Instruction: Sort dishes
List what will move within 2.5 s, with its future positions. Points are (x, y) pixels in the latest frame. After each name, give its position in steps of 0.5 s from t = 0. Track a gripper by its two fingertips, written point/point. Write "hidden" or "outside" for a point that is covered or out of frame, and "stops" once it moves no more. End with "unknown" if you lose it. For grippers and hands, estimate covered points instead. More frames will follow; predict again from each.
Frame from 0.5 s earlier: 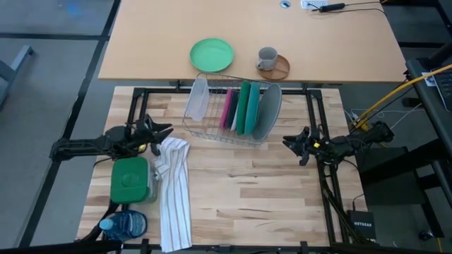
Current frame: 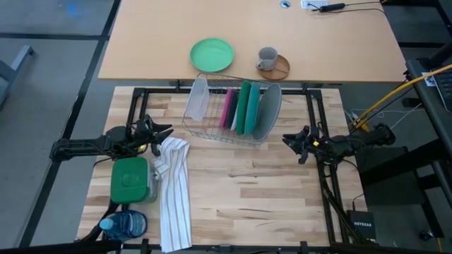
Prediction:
robot's right gripper: (282, 140)/(283, 136) (283, 130)/(285, 127) stops

